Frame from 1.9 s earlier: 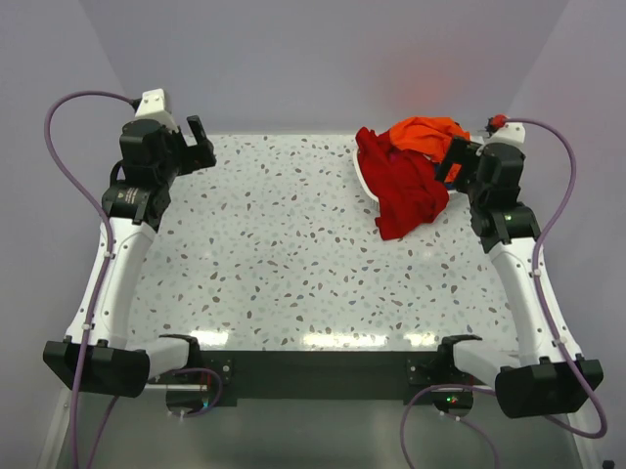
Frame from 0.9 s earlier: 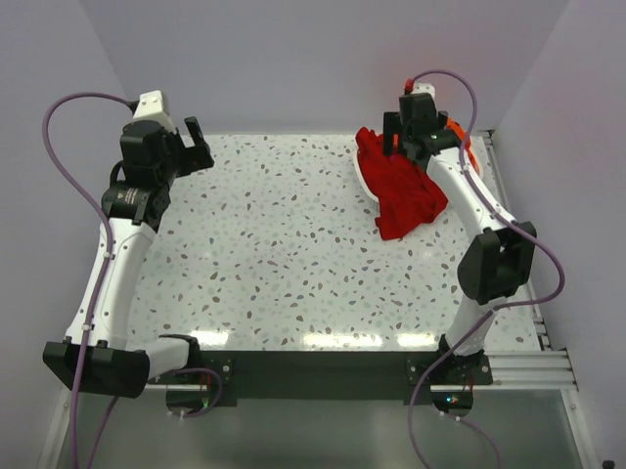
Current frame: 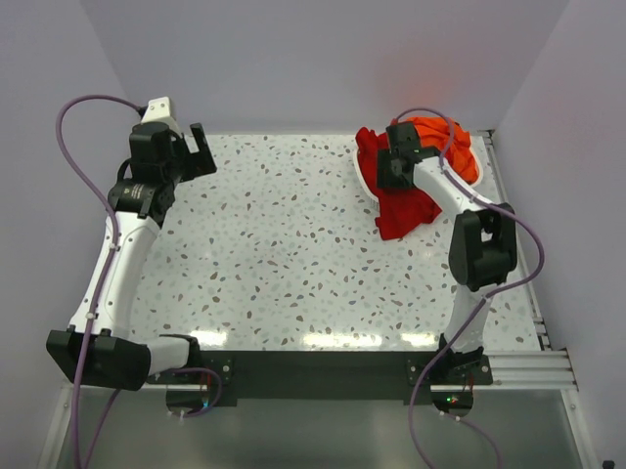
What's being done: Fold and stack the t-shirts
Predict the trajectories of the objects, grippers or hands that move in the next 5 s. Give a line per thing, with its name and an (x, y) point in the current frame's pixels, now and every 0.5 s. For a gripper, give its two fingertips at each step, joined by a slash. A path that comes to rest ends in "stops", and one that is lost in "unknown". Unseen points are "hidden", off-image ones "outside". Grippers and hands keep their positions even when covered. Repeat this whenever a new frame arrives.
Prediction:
red t-shirt: (402, 184) (402, 166) (406, 143) (317, 176) (289, 234) (289, 234) (289, 234) (287, 232) (285, 228) (285, 225) (288, 222)
robot's left gripper: (173, 163)/(209, 155) (170, 162)/(207, 154) (172, 152)/(209, 145) (170, 146)/(208, 139) (192, 189)/(225, 180) (238, 225)/(265, 220) (253, 243)/(277, 239) (252, 262)/(275, 256) (232, 253)/(253, 243) (211, 211)/(233, 204) (233, 195)/(260, 192)
robot's right gripper: (384, 186)/(405, 186) (399, 166)/(399, 166) (415, 106)/(415, 106) (323, 125)/(323, 125) (309, 187)/(339, 173) (328, 240)/(357, 228) (363, 241)/(394, 240) (374, 242)/(404, 242) (380, 252)/(399, 251) (388, 256)/(388, 256) (385, 239)/(403, 239)

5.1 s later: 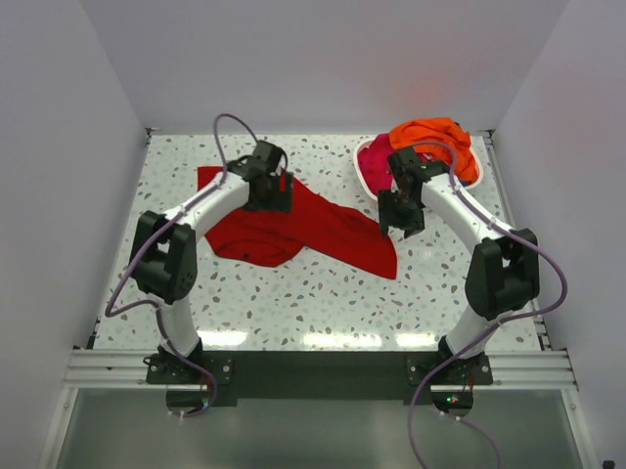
red t-shirt: (289, 222) (289, 222) (289, 222) (288, 221) (286, 224) (285, 224) (283, 225) (281, 219) (279, 214) (277, 212) (281, 208)
robot's left gripper: (258, 209)/(284, 210) (280, 232)/(301, 235) (279, 248)/(298, 251) (281, 252)/(281, 252) (273, 250)/(273, 250) (275, 249)/(275, 249) (273, 240)/(273, 240) (247, 235)/(247, 235) (208, 205)/(208, 205) (189, 189)/(191, 189) (177, 161)/(197, 158)
robot's right gripper: (384, 236)/(404, 236) (375, 230)/(396, 231) (369, 239)/(392, 239) (340, 242)/(362, 238) (318, 247)/(337, 241) (301, 254)/(320, 246) (297, 250)/(309, 244) (320, 231)/(320, 231) (374, 220)/(374, 220) (388, 228)/(389, 228) (380, 199)/(388, 199)

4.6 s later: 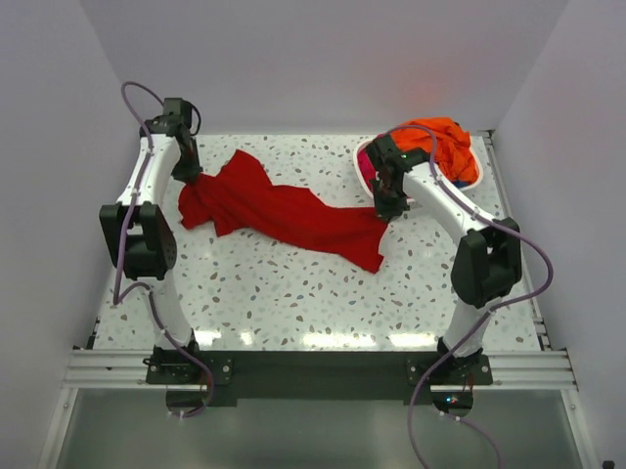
red t-shirt: (277, 210) (281, 207) (286, 205) (289, 203) (289, 204) (288, 207) (286, 210) stops
robot's left gripper: (188, 181)/(190, 181) (177, 165)/(202, 161) (221, 217)/(244, 214) (221, 219)/(241, 216) (225, 222)/(238, 220) (230, 222)/(231, 222) (219, 214)/(219, 214) (204, 204)/(224, 202) (213, 230)/(234, 226) (201, 212)/(220, 209) (204, 216)/(217, 214)
robot's right gripper: (387, 221)/(387, 221) (375, 200)/(392, 199) (375, 231)/(399, 229) (367, 242)/(389, 241) (365, 243)/(385, 242) (376, 246)/(376, 246) (388, 240)/(388, 240) (384, 233)/(385, 233) (384, 243)/(386, 243) stops

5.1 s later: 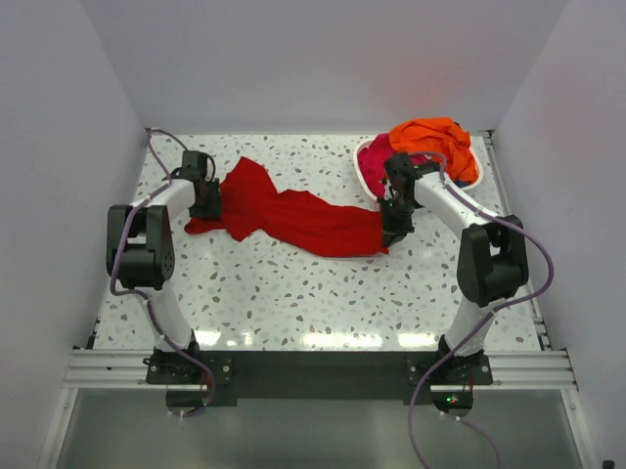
red t-shirt: (286, 213) (283, 211) (286, 214) (294, 221) (301, 227) (301, 227) (301, 227) (301, 227) (299, 224) (292, 217) (291, 215)
white laundry basket of clothes: (419, 168) (419, 168) (419, 168) (419, 168) (419, 167) (420, 157) stops
robot's left gripper: (205, 215)/(217, 214) (206, 214)/(206, 214) (207, 211)/(207, 211) (212, 232)/(212, 232) (213, 233)/(213, 233) (213, 233)/(213, 233) (214, 231)/(214, 231) (214, 231)/(214, 231) (214, 235)/(214, 235) (211, 204)/(211, 204) (213, 194)/(213, 194)
robot's right gripper: (384, 246)/(385, 246) (386, 238)/(386, 238) (399, 249)/(399, 249) (385, 253)/(405, 253) (362, 222)/(379, 223) (363, 195)/(380, 196) (380, 192)/(399, 194) (387, 261)/(405, 263) (391, 282)/(397, 283) (388, 227)/(389, 227) (384, 234)/(401, 238)

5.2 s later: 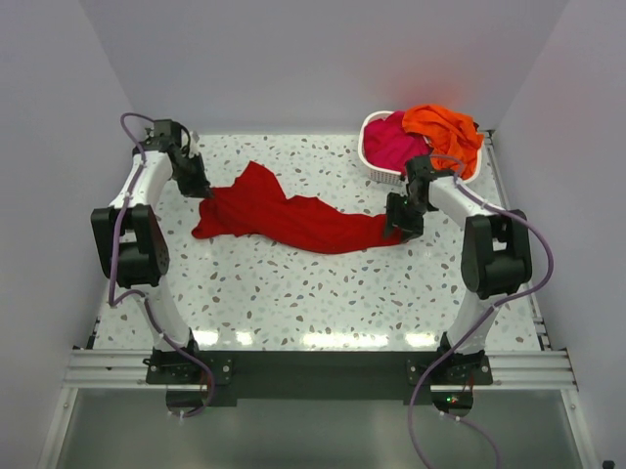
red t-shirt: (291, 215) (291, 216) (291, 216) (291, 216) (292, 210) (289, 193) (294, 186) (296, 230) (295, 207) (294, 168) (310, 218)
robot's left gripper: (213, 196)/(213, 196) (213, 201)/(213, 201) (212, 202)/(212, 202) (210, 202)/(210, 202) (210, 185)/(210, 185) (203, 144)/(203, 144) (165, 105)/(165, 105) (121, 109)/(121, 109) (175, 95)/(175, 95) (152, 96)/(152, 96) (120, 119)/(120, 119)
robot's right gripper: (384, 237)/(399, 240) (383, 232)/(395, 234) (385, 232)/(398, 234) (392, 234)/(394, 234) (399, 202)/(399, 202) (410, 152)/(410, 152) (448, 140)/(449, 140) (481, 145)/(481, 145) (431, 142)/(432, 142) (453, 129)/(454, 129) (560, 132)/(560, 132)

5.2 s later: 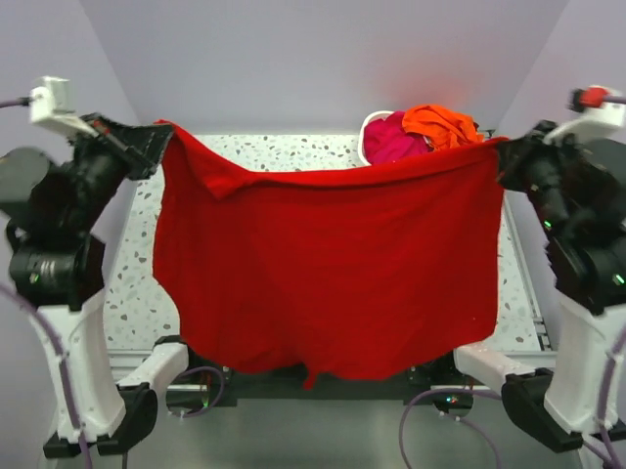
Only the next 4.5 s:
red t-shirt: (324, 263) (301, 258) (299, 254) (299, 254) (299, 248) (298, 228) (301, 217) stops
robot's left gripper: (170, 122)/(170, 122) (213, 133)/(236, 121) (212, 161)/(240, 151) (212, 223)/(240, 211) (218, 230)/(243, 218) (228, 191)/(251, 179) (241, 182)/(264, 171) (210, 221)/(234, 211) (209, 267)/(230, 256) (218, 268)/(223, 265)
robot's right gripper: (500, 139)/(500, 139) (397, 170)/(428, 172) (389, 180)/(421, 183) (372, 231)/(402, 235) (366, 234)/(394, 239) (370, 214)/(398, 221) (369, 195)/(398, 201) (366, 192)/(395, 197) (343, 231)/(372, 233) (345, 235)/(374, 238)

